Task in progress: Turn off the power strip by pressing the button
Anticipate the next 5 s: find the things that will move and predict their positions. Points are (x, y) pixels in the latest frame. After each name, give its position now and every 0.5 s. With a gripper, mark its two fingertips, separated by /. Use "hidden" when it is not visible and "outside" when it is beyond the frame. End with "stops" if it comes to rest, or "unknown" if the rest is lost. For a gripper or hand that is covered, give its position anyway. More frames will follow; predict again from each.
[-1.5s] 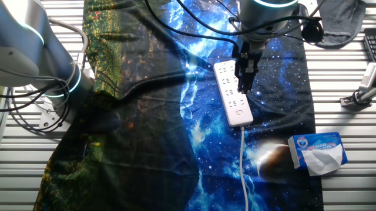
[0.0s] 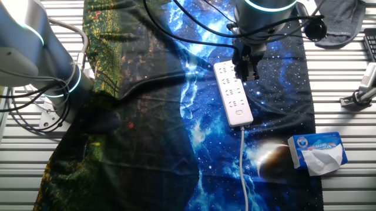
gripper: (239, 76)/(239, 77) (239, 76)/(239, 76) (239, 76)/(239, 76) (241, 80)/(242, 84) (247, 87)/(254, 105) (252, 96)/(264, 125) (257, 106)/(265, 131) (255, 106)/(264, 130) (253, 106)/(261, 130) (252, 103)/(264, 133) (252, 102)/(264, 132)

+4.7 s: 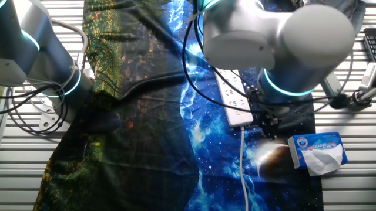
gripper: (251, 102)/(264, 133) (253, 105)/(262, 132) (253, 108)/(257, 134) (248, 111)/(253, 136) (244, 113)/(250, 137) (243, 114)/(249, 137) (242, 114)/(247, 137) (240, 115)/(246, 138) (241, 114)/(247, 137) (244, 106)/(251, 130) (255, 100)/(264, 122)

